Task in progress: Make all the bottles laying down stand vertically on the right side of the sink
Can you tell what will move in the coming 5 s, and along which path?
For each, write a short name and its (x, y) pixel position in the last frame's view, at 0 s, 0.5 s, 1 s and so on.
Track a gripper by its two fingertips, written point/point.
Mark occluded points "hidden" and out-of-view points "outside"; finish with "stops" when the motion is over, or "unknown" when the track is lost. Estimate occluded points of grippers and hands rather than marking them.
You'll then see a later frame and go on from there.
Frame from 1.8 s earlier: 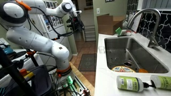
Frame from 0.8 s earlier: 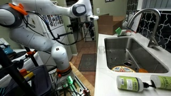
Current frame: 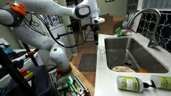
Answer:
pump soap bottle with green label: (133, 84) (133, 84) (133, 84) (133, 84) (133, 84) (133, 84) (133, 84) (133, 84) (132, 82) (132, 79) (131, 75)
gripper: (98, 45)/(98, 42) (114, 54)/(112, 49) (115, 55)/(114, 49) (124, 63)/(122, 56) (137, 74)/(134, 64) (145, 81)/(140, 70) (147, 89)/(143, 76) (148, 92)/(144, 81) (146, 88)/(145, 84) (146, 85)/(145, 81) (144, 77)/(144, 74)

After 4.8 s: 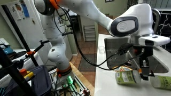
pump soap bottle with green label: (131, 77) (130, 73) (130, 73) (129, 73) (128, 73) (125, 73) (124, 72) stops
gripper: (146, 80)/(145, 77) (143, 72)/(143, 70) (140, 68)/(141, 67) (138, 67)/(140, 66) (137, 67)/(139, 64) (131, 66)/(136, 61) (128, 66)/(132, 60) (123, 63)/(126, 58) (122, 58)/(125, 52) (129, 56)/(131, 49) (134, 55)/(136, 48)

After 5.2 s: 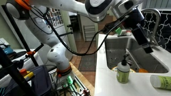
dish soap bottle with green label: (164, 82) (164, 82) (164, 82) (164, 82) (164, 82) (164, 82) (164, 82) (164, 82) (163, 81) (163, 77) (164, 73)
gripper: (153, 52)/(149, 45) outside outside outside outside outside outside outside outside outside outside

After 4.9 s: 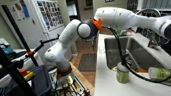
dish soap bottle with green label: (163, 74) (165, 71) (165, 72) (165, 74) (165, 77) (165, 77) (165, 75) (166, 76) (168, 79) (167, 79) (166, 82)

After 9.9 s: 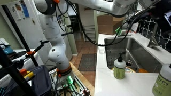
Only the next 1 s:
gripper: outside outside (149, 33)/(153, 26)

